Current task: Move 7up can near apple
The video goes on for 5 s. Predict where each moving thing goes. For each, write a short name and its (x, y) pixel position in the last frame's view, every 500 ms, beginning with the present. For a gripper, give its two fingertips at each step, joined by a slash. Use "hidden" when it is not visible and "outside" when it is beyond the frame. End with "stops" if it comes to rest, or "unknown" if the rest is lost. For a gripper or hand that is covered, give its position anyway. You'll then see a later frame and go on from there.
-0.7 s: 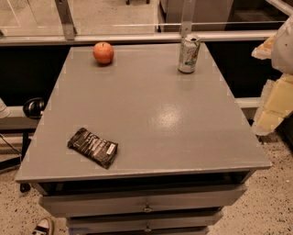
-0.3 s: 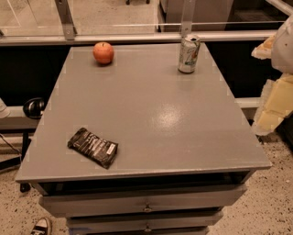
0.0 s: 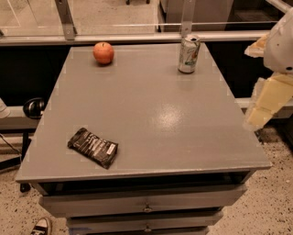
7up can: (189, 54) (189, 54) (189, 54) (189, 54) (189, 54) (189, 54) (189, 54) (186, 53) (175, 49) (150, 47) (131, 48)
robot gripper with yellow fingers: (248, 128)/(245, 52) (218, 104)/(228, 40) (198, 80)/(217, 30) (186, 61)/(209, 26) (183, 53)/(198, 35) (176, 55)/(187, 38) (176, 54)/(184, 42) (175, 52)/(180, 44) (166, 48)/(170, 41) (141, 46)/(145, 39) (122, 47)/(125, 39)

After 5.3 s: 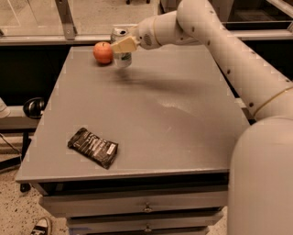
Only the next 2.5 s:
robot gripper with yellow fingers: (112, 48)/(115, 40) (110, 46)/(114, 38) (111, 47)/(114, 39) (113, 49)/(117, 39) (117, 53)/(121, 36) (121, 57)/(126, 34)

